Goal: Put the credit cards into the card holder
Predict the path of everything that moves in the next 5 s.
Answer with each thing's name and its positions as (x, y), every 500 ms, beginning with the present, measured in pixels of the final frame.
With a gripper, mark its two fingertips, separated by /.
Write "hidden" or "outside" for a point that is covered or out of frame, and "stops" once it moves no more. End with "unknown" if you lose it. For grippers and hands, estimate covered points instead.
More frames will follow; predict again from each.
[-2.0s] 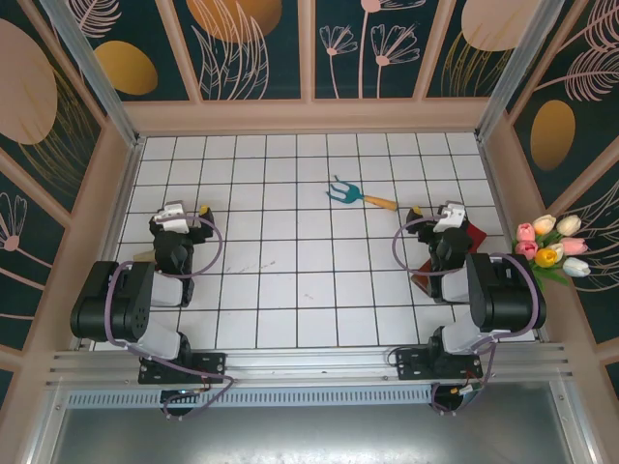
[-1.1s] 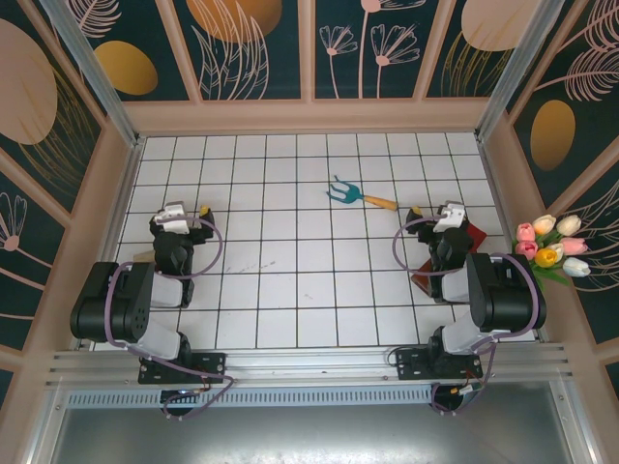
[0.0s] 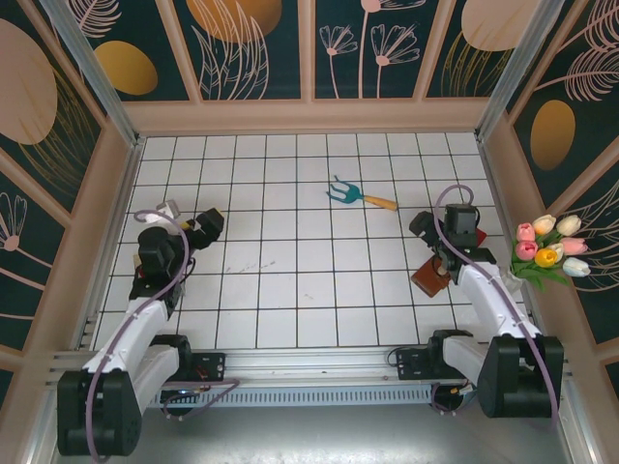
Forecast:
brown leather card holder: (432, 276) (432, 276) (433, 276) (380, 270) (332, 267) (314, 272) stops
robot's left gripper: (194, 221)/(217, 210) (219, 224)/(241, 216) (222, 227)/(244, 219) (225, 227)/(246, 220) (230, 229)/(249, 223) (274, 249)/(285, 246) (295, 267)/(306, 263) (297, 265)/(309, 261) (301, 264)/(304, 263) stops
robot's right gripper: (420, 222)/(445, 242) (415, 238)/(438, 258) (409, 250)/(432, 271) (397, 257)/(420, 275) (300, 268)/(323, 270) (331, 248)/(344, 252) (322, 266)/(329, 268) (321, 267)/(328, 268) (321, 266)/(328, 268) (318, 262)/(334, 265) (313, 269)/(329, 270)

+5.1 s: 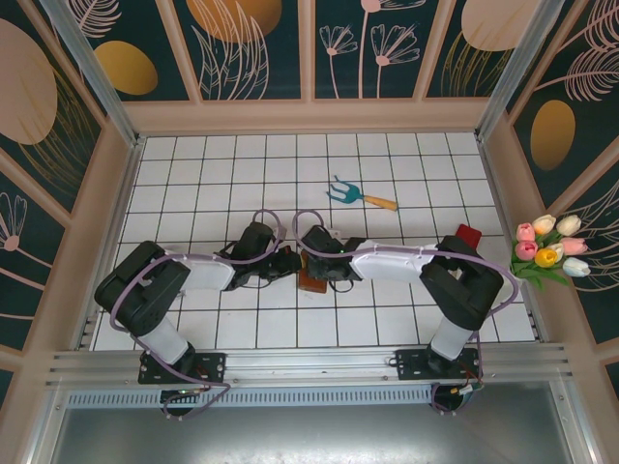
brown leather card holder: (313, 272) (312, 271) (311, 271) (306, 269) (299, 266) (297, 265) (297, 265) (303, 264) stops
robot's left gripper: (302, 264)/(302, 264) (299, 263)/(300, 262) (299, 263)/(300, 263) (285, 263)/(301, 258) (282, 260)/(302, 255) (284, 261)/(305, 257) (281, 257)/(293, 255) (284, 260)/(294, 258) (291, 265)/(299, 264) stops
robot's right gripper: (316, 267)/(327, 268) (345, 269)/(355, 271) (331, 267)/(341, 268) (322, 254)/(324, 254) (313, 251)/(315, 251) (312, 250)/(314, 251) (317, 247)/(319, 248) (334, 258)/(336, 259) (338, 264)/(347, 267) (324, 239)/(330, 241) (305, 261)/(311, 264)

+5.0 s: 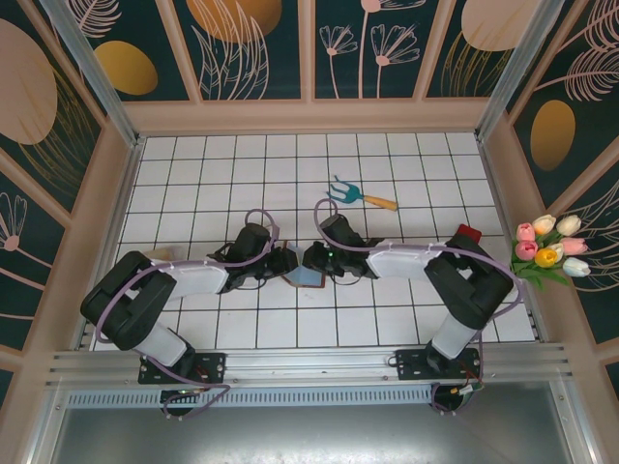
clear plastic card box: (160, 274) (160, 274) (160, 274) (160, 274) (160, 274) (164, 271) (189, 258) (223, 239) (261, 219) (288, 210) (309, 212)
black credit card: hidden hidden hidden hidden (160, 286) (165, 283) (191, 268) (225, 249) (260, 228) (286, 219) (306, 221)
robot's left gripper: (290, 264)/(297, 261) (246, 247)/(268, 237) (166, 250)/(192, 225) (125, 257)/(148, 227) (105, 264)/(126, 232) (133, 284)/(149, 253) (168, 268)/(178, 240) (198, 257)/(210, 233) (242, 225)/(258, 209) (268, 212)/(286, 203) (292, 208)/(307, 204)
robot's right gripper: (306, 261)/(311, 263) (288, 261)/(307, 263) (283, 264)/(311, 260) (285, 257)/(318, 253) (289, 241)/(324, 240) (287, 240)/(320, 240) (282, 245)/(314, 245) (286, 237)/(316, 239) (311, 233)/(338, 239) (327, 214)/(345, 222) (318, 202)/(330, 213)

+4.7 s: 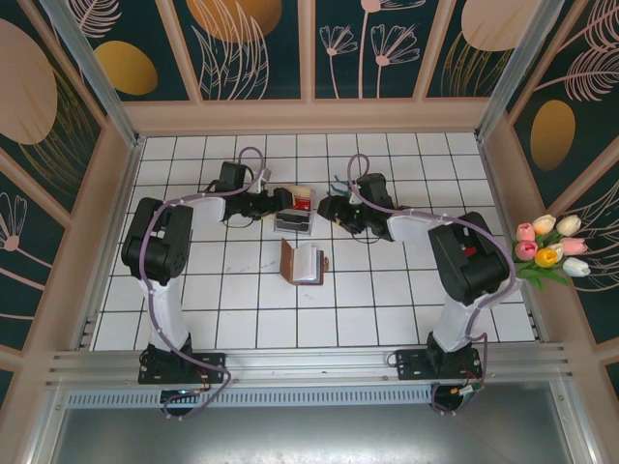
clear plastic card box: (295, 210) (319, 214) (346, 234) (346, 234) (346, 233) (352, 231) stops
black credit card: (293, 218) (314, 222) (338, 241) (338, 240) (338, 240) (343, 237) stops
robot's left gripper: (277, 210)/(294, 203) (304, 210)/(319, 206) (330, 219)/(346, 217) (306, 214)/(322, 209) (315, 236)/(331, 229) (325, 229)/(340, 221) (303, 224)/(322, 215) (278, 224)/(299, 213) stops
robot's right gripper: (319, 210)/(334, 219) (327, 210)/(337, 222) (353, 223)/(366, 236) (359, 212)/(379, 214) (355, 209)/(378, 214) (361, 213)/(381, 221) (346, 210)/(366, 209) (337, 230)/(352, 225) (337, 231)/(352, 224) stops

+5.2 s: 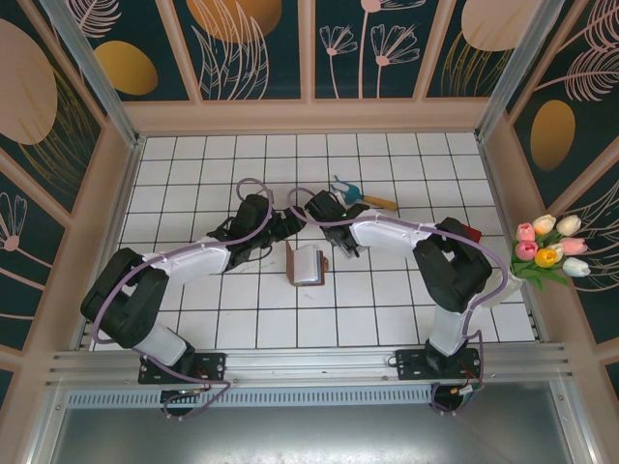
clear plastic card box: (355, 230) (356, 229) (358, 228) (358, 228) (358, 228) (359, 228) (361, 227) (361, 225) (362, 222) (367, 222) (368, 222)
black credit card: (345, 236) (347, 236) (348, 236) (348, 236) (348, 236) (349, 236) (350, 237) (351, 236) (351, 233) (342, 222) (330, 209)
robot's left gripper: (281, 227)/(303, 217) (281, 228)/(303, 218) (282, 229)/(303, 218) (283, 232)/(304, 221) (283, 232)/(305, 221) (283, 232)/(305, 221) (283, 232)/(305, 221) (284, 232)/(305, 221) (284, 232)/(305, 221) (281, 227)/(303, 216) (294, 217)/(309, 210)
robot's right gripper: (343, 229)/(354, 224) (346, 227)/(354, 223) (348, 226)/(353, 223) (348, 225)/(355, 222) (347, 228)/(356, 223) (346, 232)/(358, 226) (352, 229)/(362, 224) (355, 226)/(361, 223) (354, 221)/(355, 220) (347, 212)/(348, 212) (340, 202)/(340, 202)

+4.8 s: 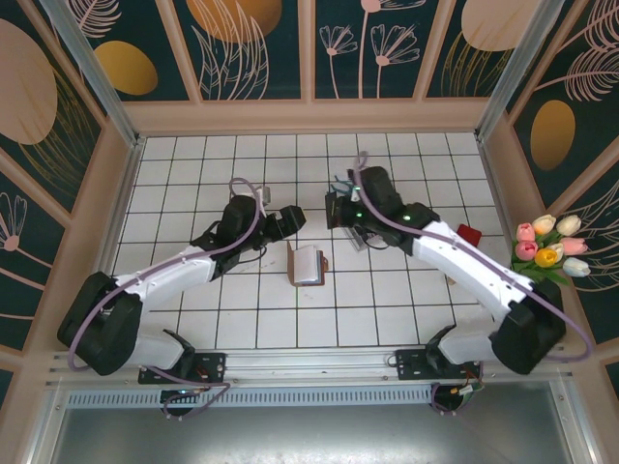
black credit card: (331, 211) (328, 207) (325, 204) (323, 205) (322, 223) (322, 241) (321, 256) (311, 257) (302, 253) (304, 256) (306, 258)
robot's left gripper: (283, 224)/(303, 215) (310, 209)/(314, 205) (314, 203)/(314, 203) (309, 210)/(314, 204) (273, 242)/(296, 236) (280, 253)/(291, 251) (282, 261)/(283, 261) (284, 263)/(285, 263) (289, 262)/(290, 261) (278, 261)/(287, 257) (275, 259)/(289, 253)
robot's right gripper: (337, 207)/(338, 207) (331, 197)/(331, 197) (332, 197)/(334, 198) (333, 202)/(333, 202) (325, 241)/(325, 241) (331, 254)/(331, 254) (327, 256)/(327, 256) (316, 256)/(316, 256) (305, 252)/(306, 252) (310, 256)/(311, 257) (308, 256)/(309, 256)

